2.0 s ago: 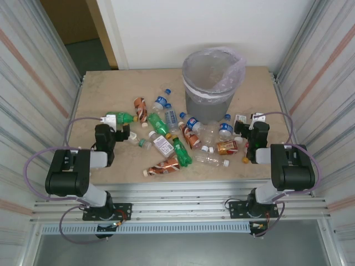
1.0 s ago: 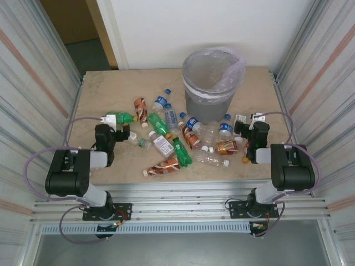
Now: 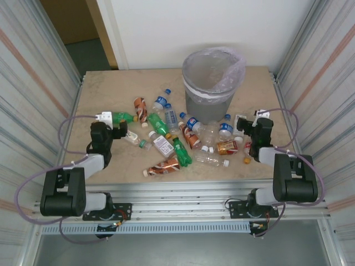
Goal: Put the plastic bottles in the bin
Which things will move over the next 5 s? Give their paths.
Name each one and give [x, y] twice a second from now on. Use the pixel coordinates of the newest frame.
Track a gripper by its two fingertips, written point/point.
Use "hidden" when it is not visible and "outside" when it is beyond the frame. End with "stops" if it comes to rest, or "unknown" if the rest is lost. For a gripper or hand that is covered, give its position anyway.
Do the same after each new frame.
clear bottle with pink label: hidden hidden hidden [95, 160] [95, 160] [95, 160] [95, 160] [95, 156] [96, 143] [107, 121] [127, 104]
robot's left gripper: [102, 121]/[122, 121] [89, 126]/[109, 119] [88, 153]/[108, 145] [90, 154]/[110, 148] [94, 143]/[114, 141] [91, 147]/[110, 151] [92, 152]/[109, 157] [95, 155]/[106, 158] [93, 138]/[105, 141] [104, 114]/[117, 116] [123, 95]/[134, 94]
robot's right gripper: [243, 118]/[262, 122] [251, 115]/[270, 121] [259, 116]/[278, 124] [266, 115]/[286, 125] [267, 114]/[287, 125] [269, 114]/[289, 125] [269, 114]/[289, 125] [270, 115]/[290, 126] [271, 115]/[291, 127] [270, 116]/[290, 127] [256, 106]/[278, 112]

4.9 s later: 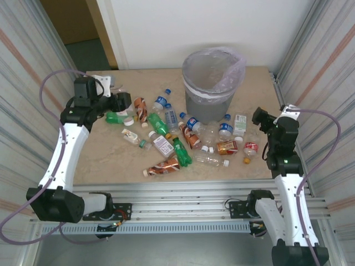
clear bottle with pink label: [123, 106] [144, 97] [154, 94] [161, 94] [164, 92] [173, 85] [197, 65] [212, 58] [213, 75] hidden hidden
robot's left gripper: [118, 98]/[130, 97] [139, 88]/[148, 87] [150, 85]/[157, 81] [159, 90]/[165, 87] [161, 90]/[167, 87] [152, 84]/[162, 81] [123, 90]/[140, 88] [118, 97]/[136, 94] [117, 98]/[135, 94] [114, 99]/[131, 94] [109, 105]/[126, 98]
robot's right gripper: [263, 109]/[284, 118] [215, 103]/[237, 99] [175, 113]/[192, 101] [161, 107]/[174, 96] [160, 104]/[167, 98] [168, 96]/[175, 91] [202, 61]/[211, 60] [206, 64]/[214, 64] [211, 76]/[221, 75] [210, 68]/[226, 67] [216, 59]/[236, 57]

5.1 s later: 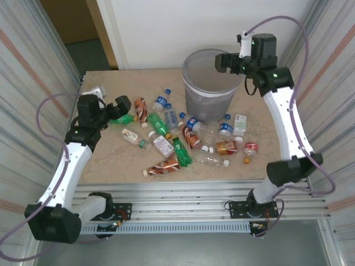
green bottle with yellow cap: [120, 118] [120, 118] [120, 118] [120, 118] [120, 118] [121, 118] [121, 117] [121, 115] [118, 93] [158, 55] [196, 50]
robot's left gripper: [109, 107]/[126, 100] [112, 118]/[126, 107] [107, 121]/[119, 109] [109, 124]/[121, 111] [111, 122]/[121, 108] [113, 122]/[122, 109] [116, 119]/[125, 108] [116, 117]/[122, 110] [111, 94]/[118, 86] [153, 54]/[160, 49] [192, 46]/[199, 43]
robot's right gripper: [220, 59]/[242, 58] [246, 97]/[269, 102] [252, 119]/[273, 128] [251, 125]/[272, 134] [251, 127]/[271, 136] [250, 125]/[270, 135] [248, 124]/[268, 133] [248, 123]/[268, 132] [251, 124]/[271, 134] [259, 128]/[277, 140] [260, 129]/[278, 143]

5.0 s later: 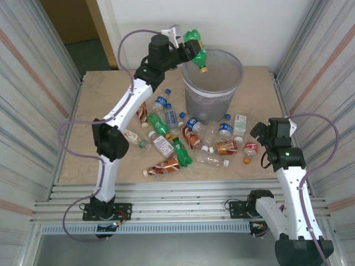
green bottle with yellow cap: [196, 50] [205, 58] hidden hidden hidden hidden hidden hidden hidden hidden hidden
clear bottle with red label and orange cap: [251, 147] [251, 147] [251, 147] [251, 147] [251, 147] [251, 147] [251, 147] [251, 147] [253, 147] [254, 147] [258, 144]
robot's left gripper: [192, 46]/[199, 44] [201, 54]/[210, 53] [199, 54]/[212, 54] [191, 45]/[207, 47] [156, 58]/[175, 61] [109, 84]/[128, 79] [102, 103]/[120, 94] [102, 104]/[120, 96] [103, 105]/[121, 97] [104, 104]/[121, 95] [102, 101]/[119, 92]
robot's right gripper: [260, 129]/[278, 143] [260, 130]/[277, 144] [261, 139]/[277, 154] [254, 146]/[270, 161] [250, 147]/[266, 162] [246, 145]/[261, 159] [241, 141]/[257, 152] [246, 138]/[260, 148] [246, 141]/[258, 150] [248, 143]/[257, 150] [253, 140]/[262, 146]

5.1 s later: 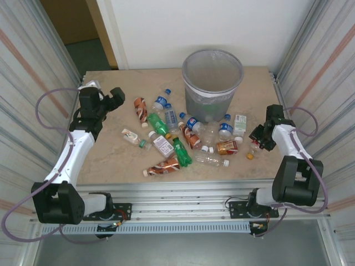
clear bottle with red label and orange cap: [258, 143] [262, 124] [252, 97] [234, 68] [222, 55] [219, 65] [216, 76] [214, 83] [212, 89] stops
robot's left gripper: [102, 101]/[119, 92] [102, 103]/[118, 93] [109, 109]/[124, 100] [118, 112]/[133, 103] [120, 112]/[135, 104] [120, 112]/[135, 104] [119, 114]/[134, 105] [114, 115]/[129, 106] [118, 122]/[133, 112] [125, 133]/[140, 124] [125, 140]/[140, 130]
robot's right gripper: [254, 138]/[263, 145] [262, 116]/[273, 123] [254, 82]/[265, 88] [228, 46]/[238, 49] [215, 51]/[225, 51] [206, 59]/[216, 57] [209, 63]/[222, 60] [208, 65]/[225, 61] [214, 61]/[234, 60] [230, 87]/[252, 90] [235, 101]/[256, 106]

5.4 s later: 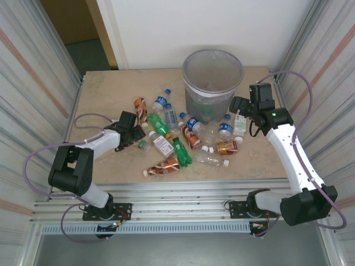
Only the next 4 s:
clear bottle with cream label and green neck: [136, 140] [131, 143] [128, 140] [149, 112] [174, 78] [194, 65] [203, 81] [201, 86] [201, 86]
robot's left gripper: [125, 143]/[139, 134] [123, 144]/[135, 136] [123, 139]/[132, 134] [137, 105]/[147, 102] [173, 62]/[183, 62] [193, 51]/[202, 51] [198, 55]/[211, 57] [197, 53]/[212, 56] [181, 54]/[198, 59]
robot's right gripper: [237, 104]/[258, 110] [237, 104]/[258, 110] [239, 104]/[261, 110] [241, 108]/[263, 115] [243, 116]/[264, 124] [244, 118]/[263, 127] [241, 120]/[259, 129] [239, 122]/[256, 131] [237, 123]/[253, 132]

